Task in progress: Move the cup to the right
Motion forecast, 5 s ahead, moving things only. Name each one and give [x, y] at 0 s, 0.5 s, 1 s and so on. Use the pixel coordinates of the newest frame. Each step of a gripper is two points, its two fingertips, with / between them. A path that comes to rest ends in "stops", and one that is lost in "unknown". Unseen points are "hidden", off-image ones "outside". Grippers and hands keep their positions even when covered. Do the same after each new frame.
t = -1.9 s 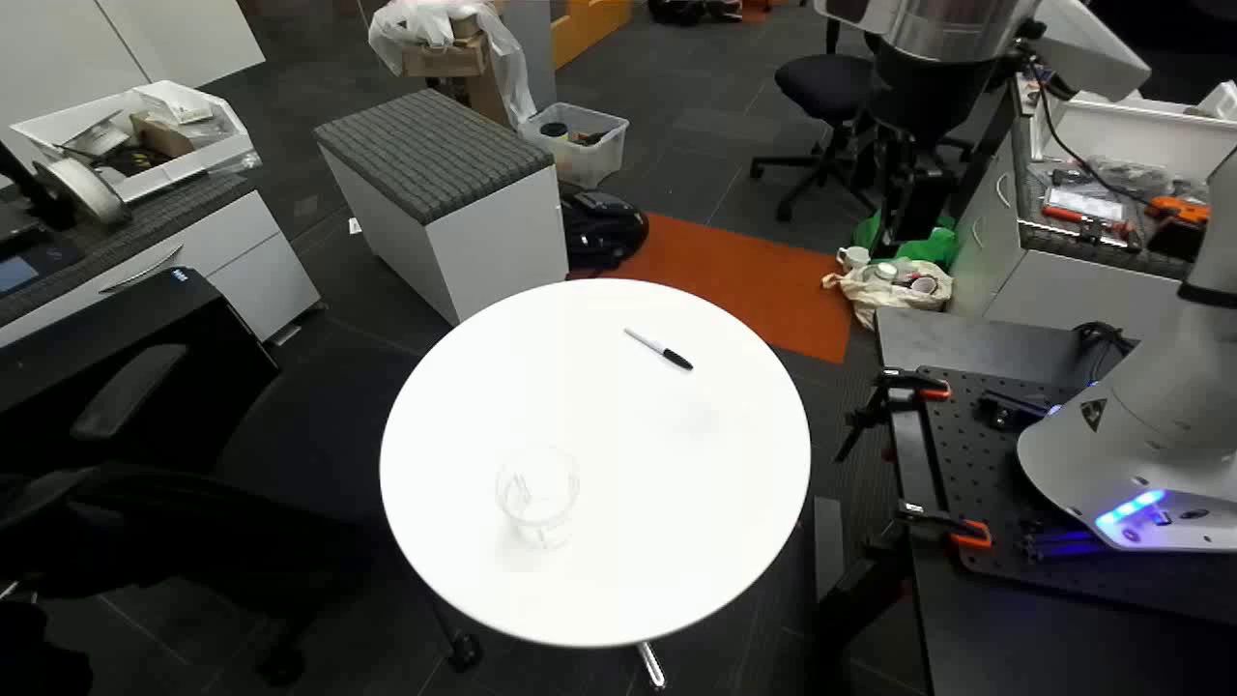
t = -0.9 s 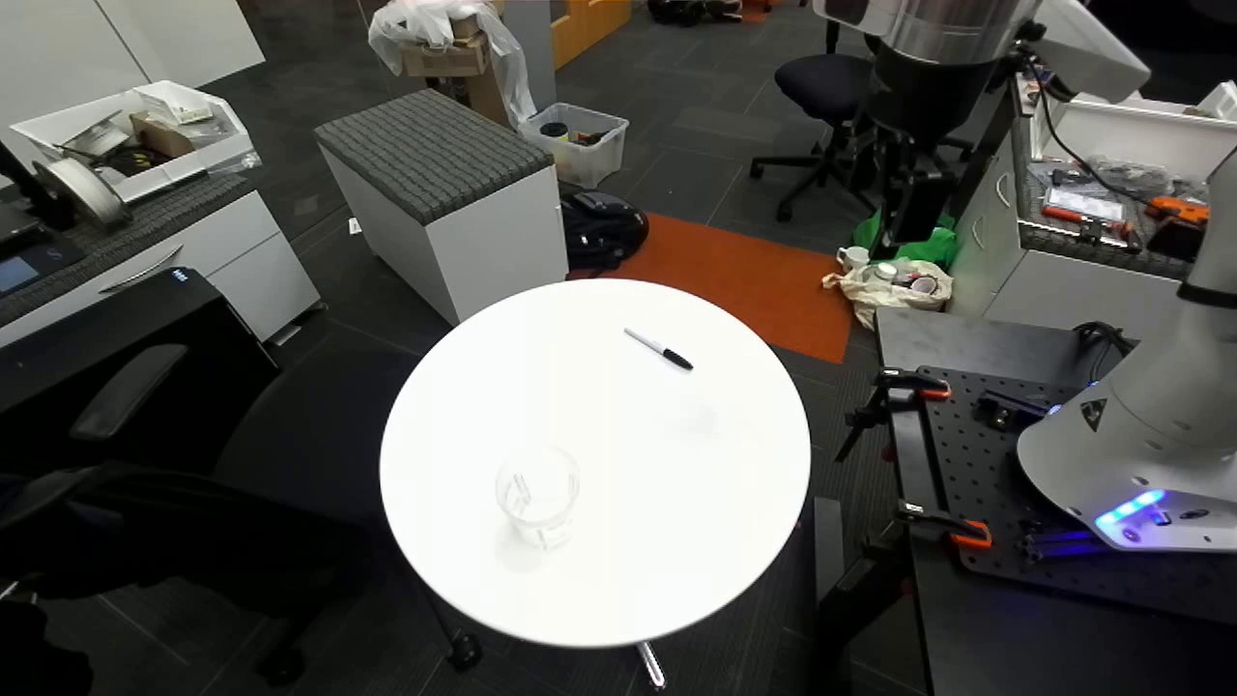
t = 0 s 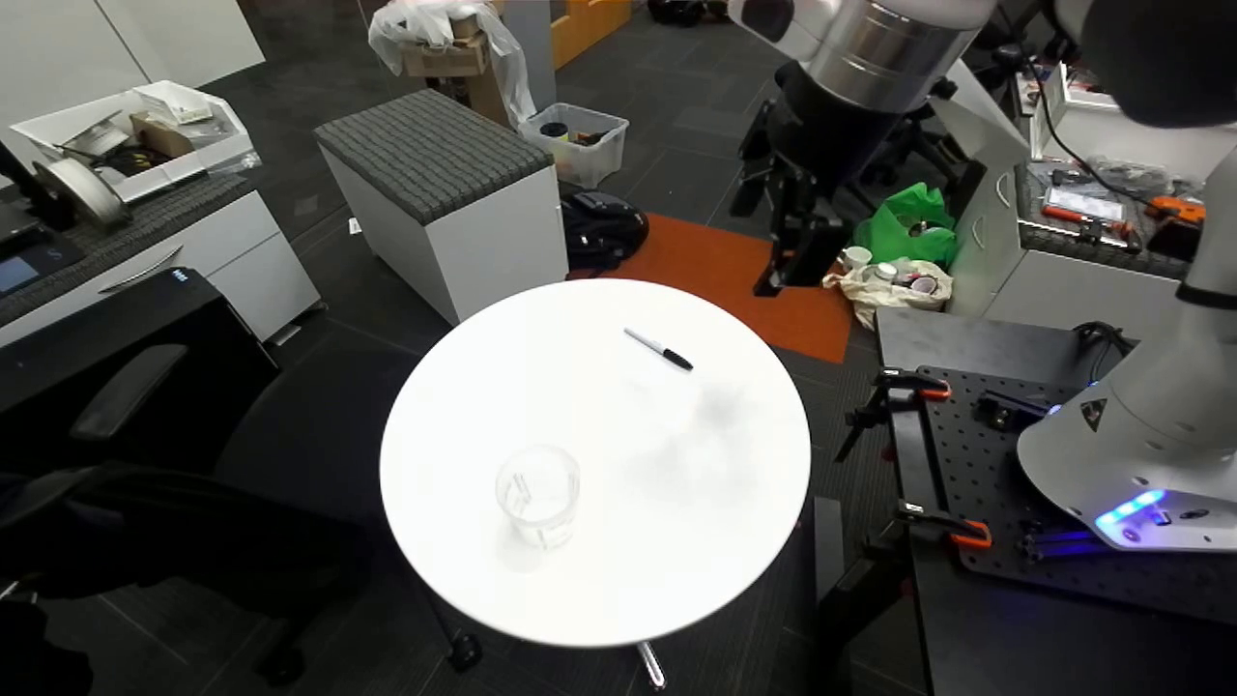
gripper: [738, 216]/[762, 289] [653, 261]/[675, 337] [601, 321]/[622, 397] [561, 368]/[581, 442] [542, 394]/[559, 466] [536, 410]/[552, 479] [535, 409]/[548, 476] [533, 407]/[545, 471] [526, 412]/[536, 476] [524, 424]/[532, 478] [525, 443]/[528, 461]

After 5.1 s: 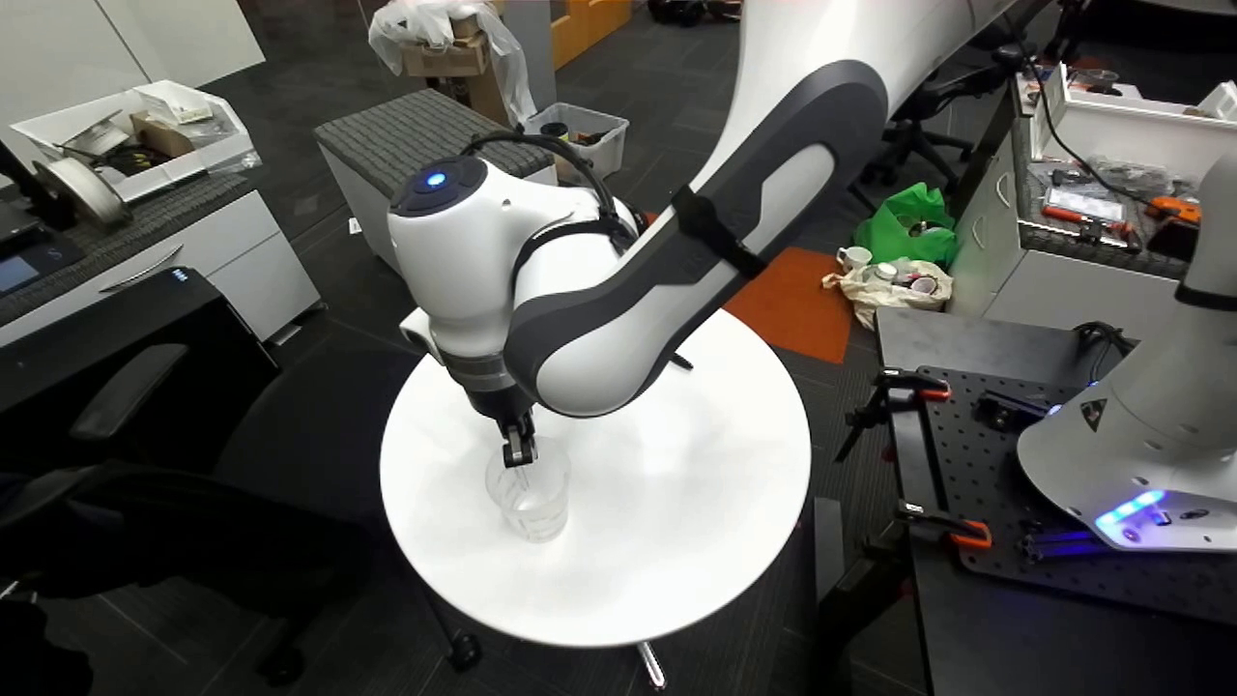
clear plastic cup: [528, 487] [524, 484] [520, 482] [529, 432] [539, 376] [549, 321] [557, 293] [565, 277] [575, 278] [582, 294] [584, 311]
gripper: [526, 448]/[527, 456] [522, 451]/[522, 454] [519, 449]/[520, 453] [509, 404]/[510, 409] [533, 327]/[533, 331] [559, 288]/[558, 291] [570, 265]/[568, 267] [583, 254]/[581, 256] [593, 254]/[591, 255] [602, 272]/[599, 273] [605, 286]/[603, 287]

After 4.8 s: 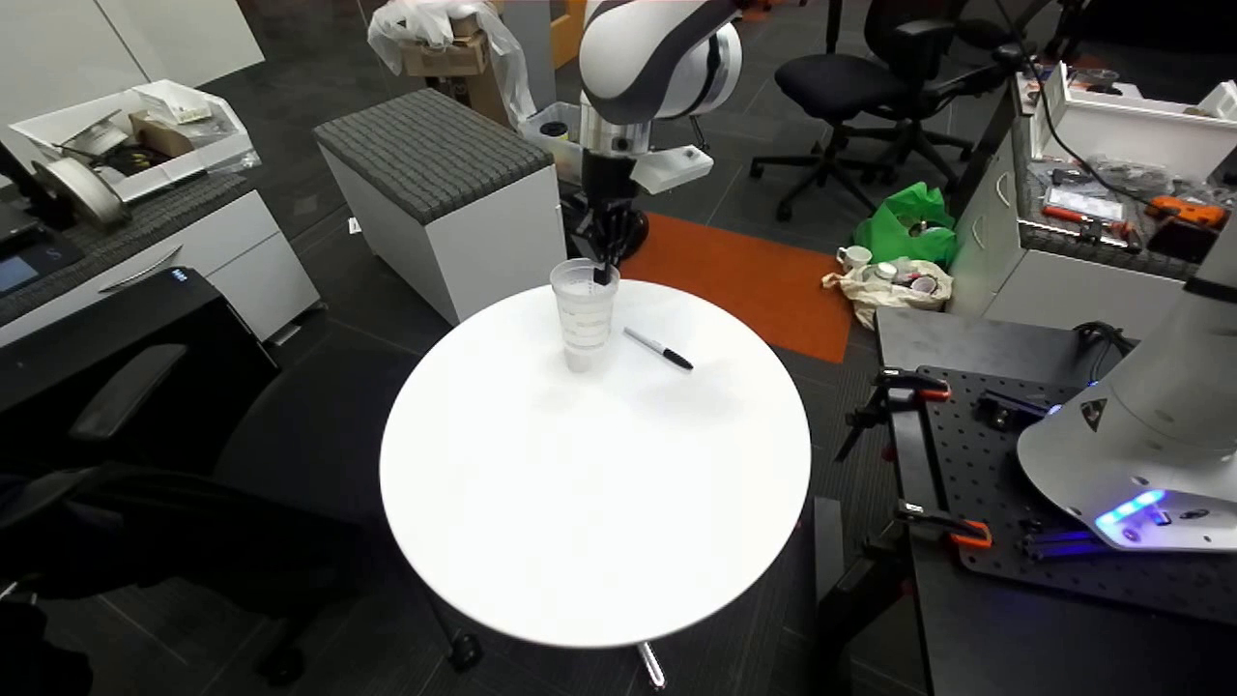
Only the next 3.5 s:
gripper: [604, 280]/[602, 281] [604, 291]/[602, 293] [605, 283]/[588, 293] [615, 265]/[576, 285] [630, 240]/[589, 259] [656, 224]/[618, 249] [666, 222]/[631, 249] [667, 222]/[632, 250]

